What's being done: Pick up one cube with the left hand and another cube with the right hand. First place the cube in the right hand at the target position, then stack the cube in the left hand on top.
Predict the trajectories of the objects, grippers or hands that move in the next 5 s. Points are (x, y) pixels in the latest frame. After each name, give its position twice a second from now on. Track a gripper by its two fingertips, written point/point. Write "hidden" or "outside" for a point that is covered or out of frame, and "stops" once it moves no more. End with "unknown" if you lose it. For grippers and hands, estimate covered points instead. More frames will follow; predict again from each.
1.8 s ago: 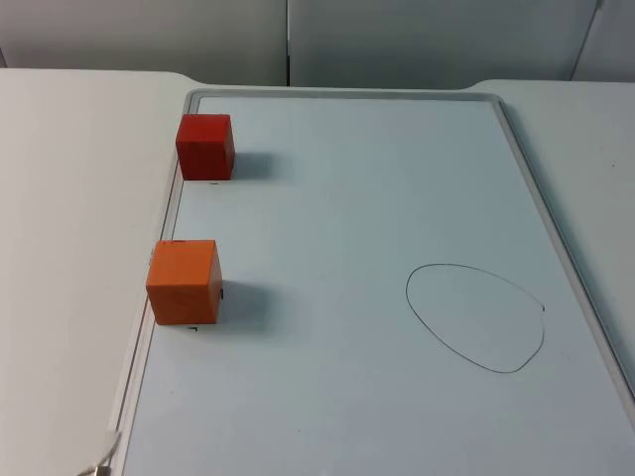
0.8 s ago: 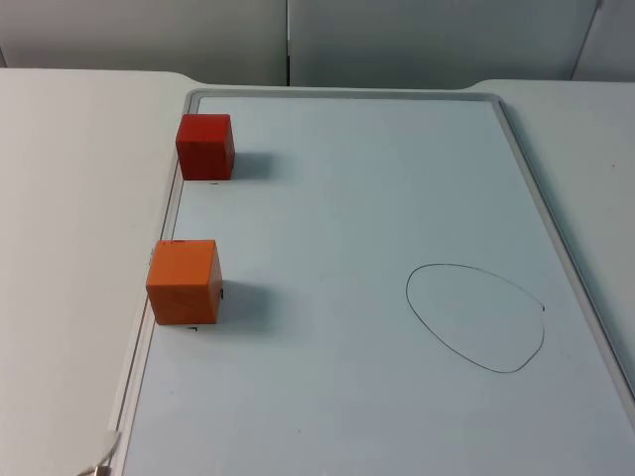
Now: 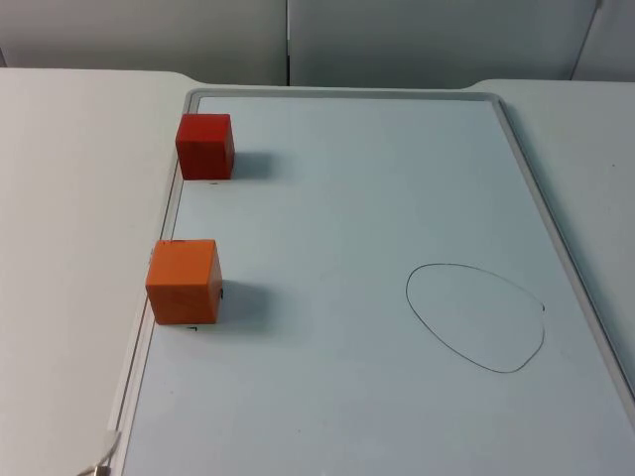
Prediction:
robot's left gripper: outside (143, 25)/(229, 18) (168, 110)/(246, 106) (175, 126)/(250, 124) (176, 131)/(250, 130) (183, 139)/(255, 139) (198, 149)/(238, 150) outside outside stops

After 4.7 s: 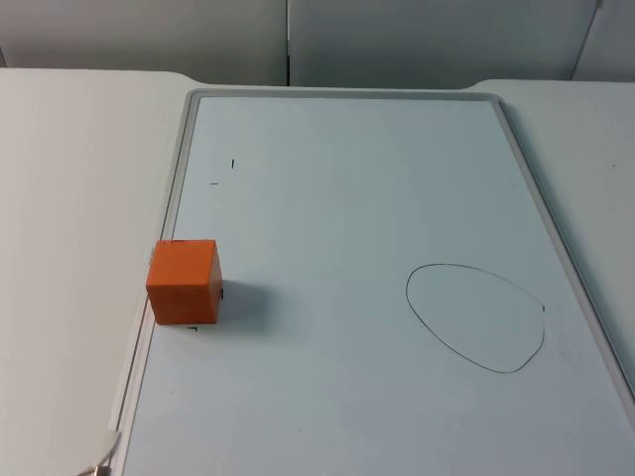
orange cube: (185, 282) (185, 282) (185, 282) (185, 282) (185, 282) (185, 282) (185, 282) (185, 282) (185, 282) (179, 290) (201, 244)
robot's right gripper: outside outside outside outside outside outside (174, 137)/(217, 82) (187, 268)/(213, 208) (180, 328)/(201, 265) (180, 313)/(193, 275) (200, 280)/(214, 242)

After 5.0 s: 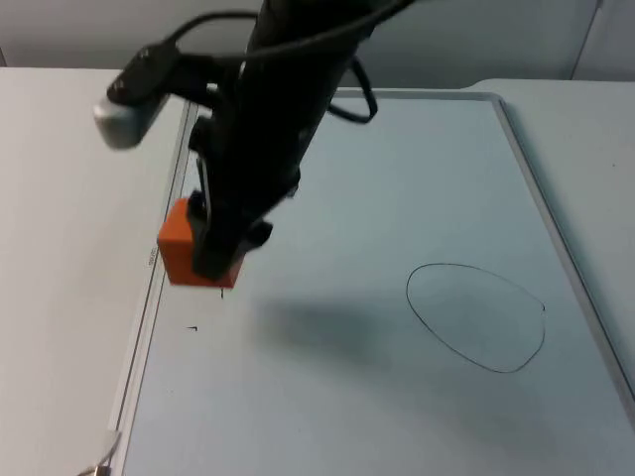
orange cube: (201, 244) (244, 2) hidden (629, 42) (625, 222) (576, 296) (524, 322) (506, 318) (495, 308) (489, 303) (490, 302)
robot's right gripper: (200, 280)/(214, 242) outside outside outside outside (570, 311)/(620, 290) (503, 341)/(550, 321) (472, 308)/(518, 292) (475, 320)/(520, 305) (466, 322)/(510, 307) (469, 321)/(516, 305)

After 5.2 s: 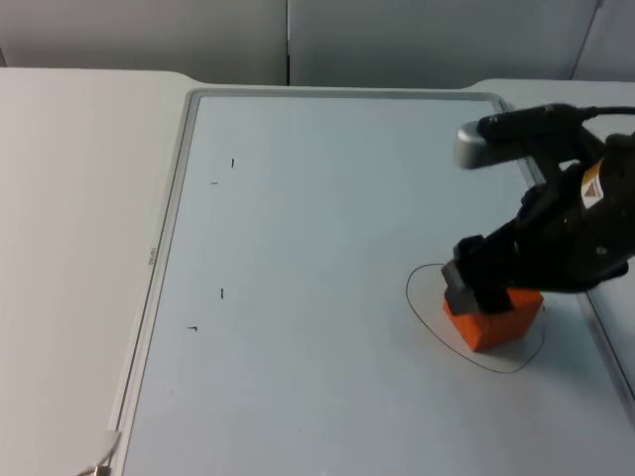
red cube: hidden hidden hidden hidden (238, 81) (460, 127) (519, 217) (511, 236) (506, 252) (506, 261) (508, 262)
robot's left gripper: outside outside outside outside/(15, 23) (180, 57)/(231, 78) (458, 123)/(510, 152) (506, 203)/(550, 240) (500, 221)/(538, 259) (495, 229)/(532, 267) (490, 246)/(528, 284) (493, 245)/(531, 283)
robot's right gripper: (462, 303)/(525, 283) outside outside stops

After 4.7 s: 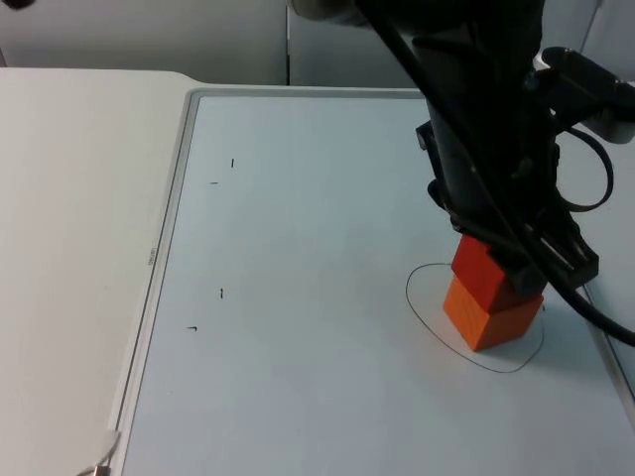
robot's left gripper: (491, 246)/(529, 284) (493, 244)/(532, 282) (491, 242)/(534, 284) (493, 229)/(540, 272) outside outside outside outside stops

